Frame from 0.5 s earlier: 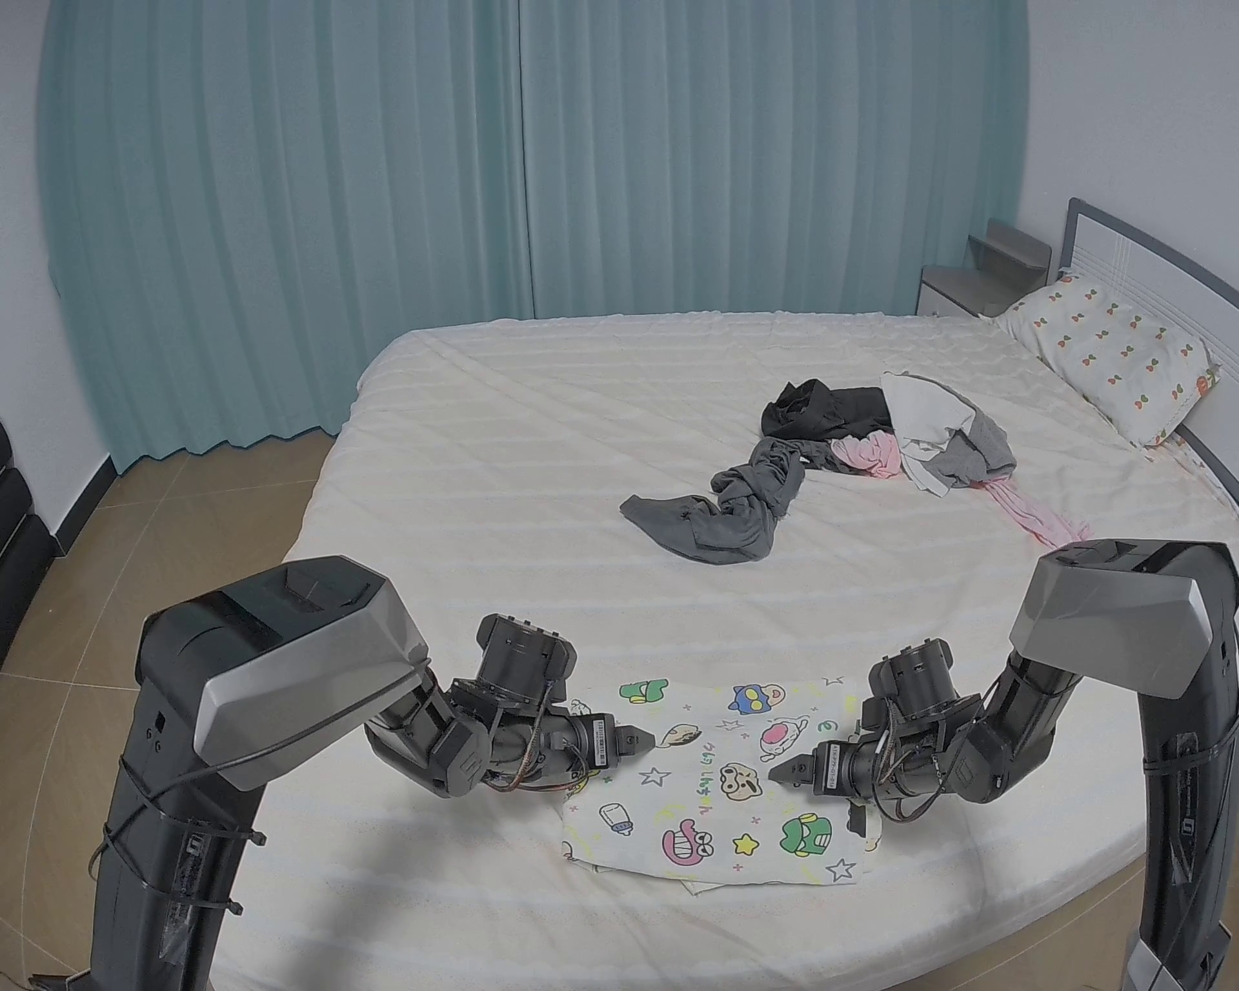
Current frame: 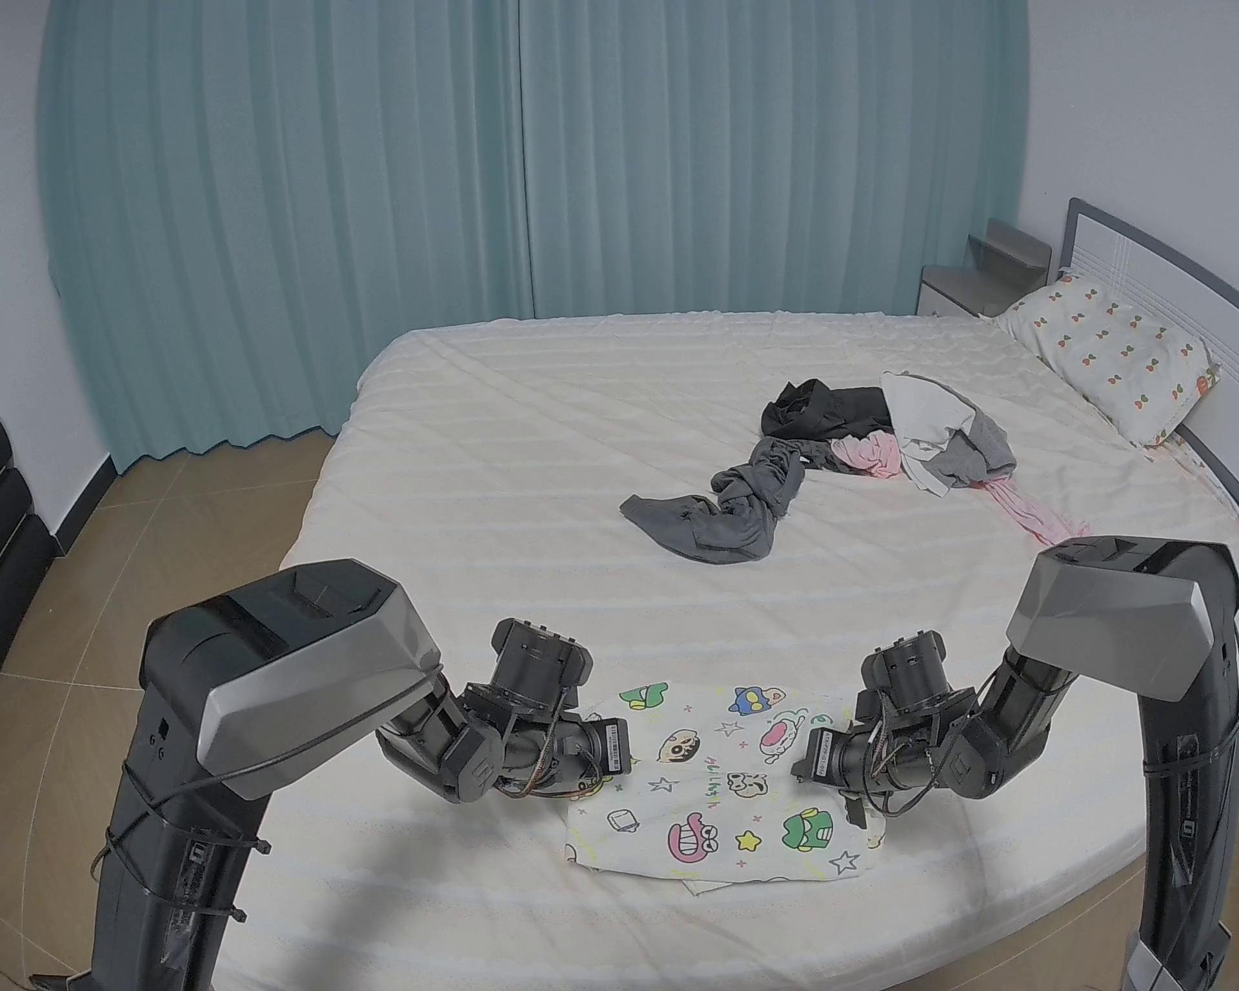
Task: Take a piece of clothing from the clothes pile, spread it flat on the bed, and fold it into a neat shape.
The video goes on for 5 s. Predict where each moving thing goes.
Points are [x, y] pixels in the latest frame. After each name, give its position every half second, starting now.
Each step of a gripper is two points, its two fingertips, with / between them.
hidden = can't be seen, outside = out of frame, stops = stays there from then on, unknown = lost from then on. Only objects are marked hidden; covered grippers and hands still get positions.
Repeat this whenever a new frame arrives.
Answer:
robot's left gripper: [614, 754]/[619, 753] [619, 752]/[624, 751] [622, 740]/[626, 738] [622, 740]/[627, 738] [622, 741]/[627, 739] [619, 743]/[624, 742] [569, 761]/[651, 733] [526, 770]/[611, 748] [470, 701]/[558, 668] [288, 622]/[382, 590] [102, 668]/[189, 673]
robot's right gripper: [798, 766]/[804, 768] [810, 739]/[816, 742] [815, 736]/[820, 739] [816, 733]/[821, 736] [818, 728]/[824, 731] [814, 739]/[819, 742] [791, 737]/[858, 758] [838, 747]/[913, 749] [903, 665]/[978, 681] [1044, 585]/[1109, 616] [1164, 726]/[1219, 714]

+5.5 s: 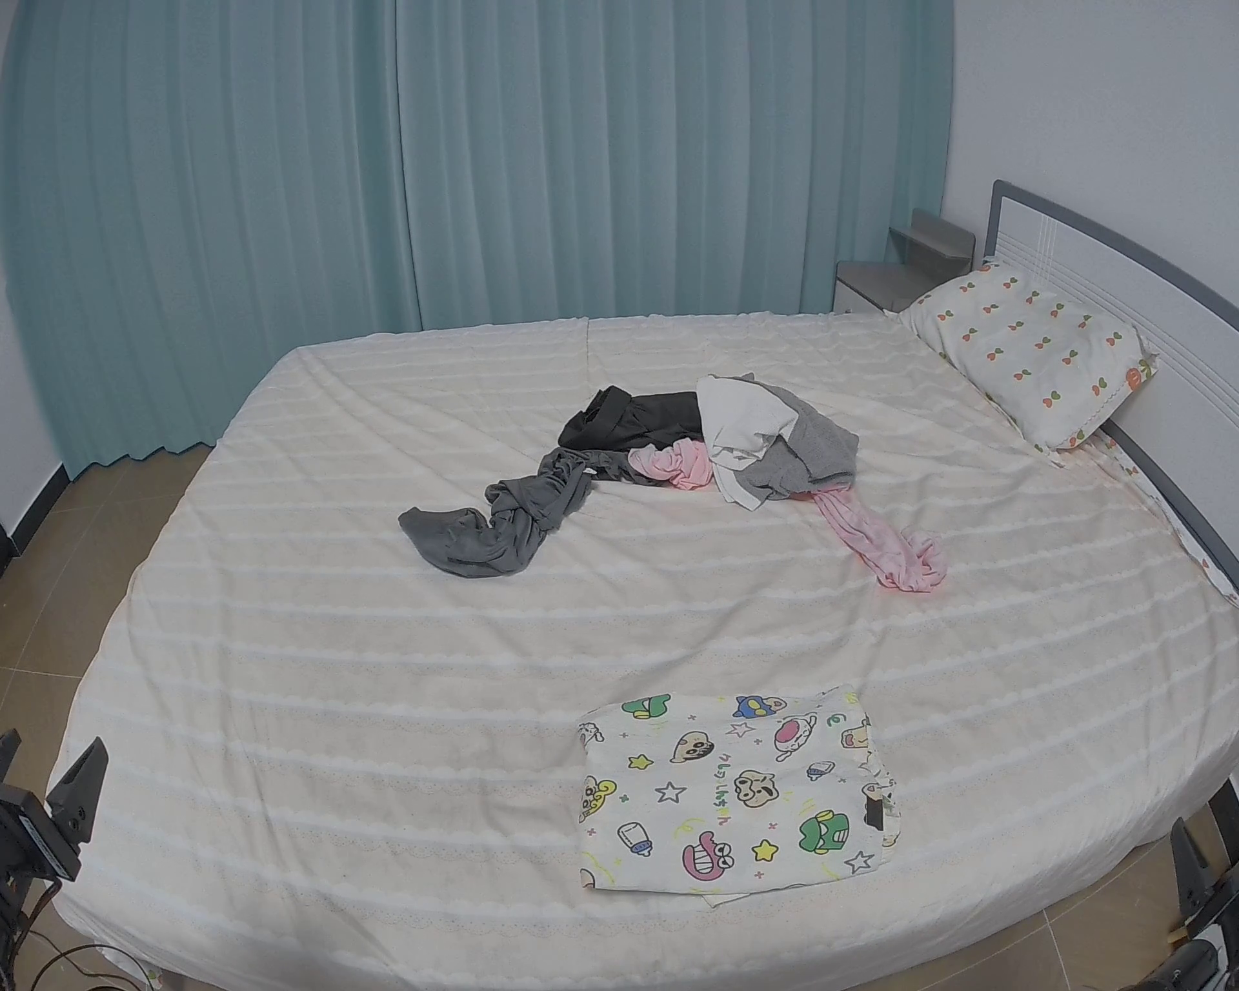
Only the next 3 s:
robot's left gripper: [16, 742]/[98, 753] [13, 814]/[88, 827] [15, 816]/[80, 817] [71, 824]/[152, 867] [71, 828]/[160, 874] [62, 826]/[151, 874] [60, 825]/[148, 874]
robot's right gripper: [1176, 824]/outside [1175, 833]/outside [1171, 837]/[1234, 800] [1158, 848]/[1224, 802] [1150, 857]/[1217, 805] [1169, 832]/[1233, 788] [1151, 853]/[1216, 797]

